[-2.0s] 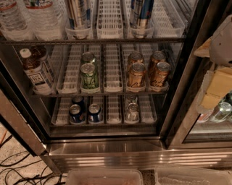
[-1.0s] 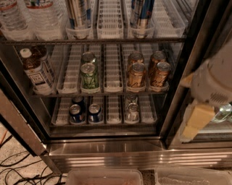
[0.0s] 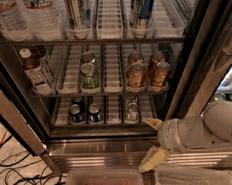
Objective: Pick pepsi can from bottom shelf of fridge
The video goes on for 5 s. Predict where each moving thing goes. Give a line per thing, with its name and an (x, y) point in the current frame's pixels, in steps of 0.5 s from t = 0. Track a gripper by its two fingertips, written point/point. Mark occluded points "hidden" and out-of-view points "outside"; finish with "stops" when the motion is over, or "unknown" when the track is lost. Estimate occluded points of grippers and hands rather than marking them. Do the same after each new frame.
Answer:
robot gripper: (144, 120)/(142, 170) (131, 113)/(129, 161) (132, 112)/(130, 159) (129, 110)/(117, 155) (118, 102)/(98, 143) (108, 98)/(82, 137) (103, 104)/(72, 139) (105, 106)/(73, 137) (106, 108)/(73, 136) (107, 111)/(73, 137) (107, 116)/(73, 141)

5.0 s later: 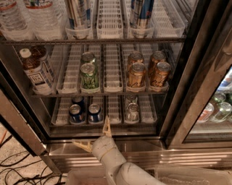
robot gripper: (107, 116)/(73, 141) (110, 122)/(76, 144) (111, 124)/(76, 146) (106, 124)/(80, 137) (106, 122)/(83, 134) (106, 117)/(84, 129) (104, 112)/(83, 124) (103, 108)/(82, 119) (103, 107)/(84, 115) (103, 107)/(86, 114) (103, 107)/(86, 114)

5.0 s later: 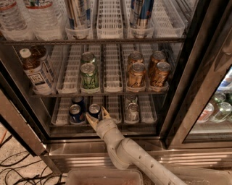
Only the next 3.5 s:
blue Pepsi can: (95, 113) (92, 112) (90, 112) (94, 117) (96, 121) (95, 125) (94, 131) (91, 124)
robot gripper: (103, 107)/(86, 114) (99, 105)/(82, 114) (95, 103)/(80, 116) (99, 107)/(86, 121) (100, 112)/(89, 127) (97, 113)/(88, 132) (94, 116)/(86, 139) (92, 108)/(83, 132)

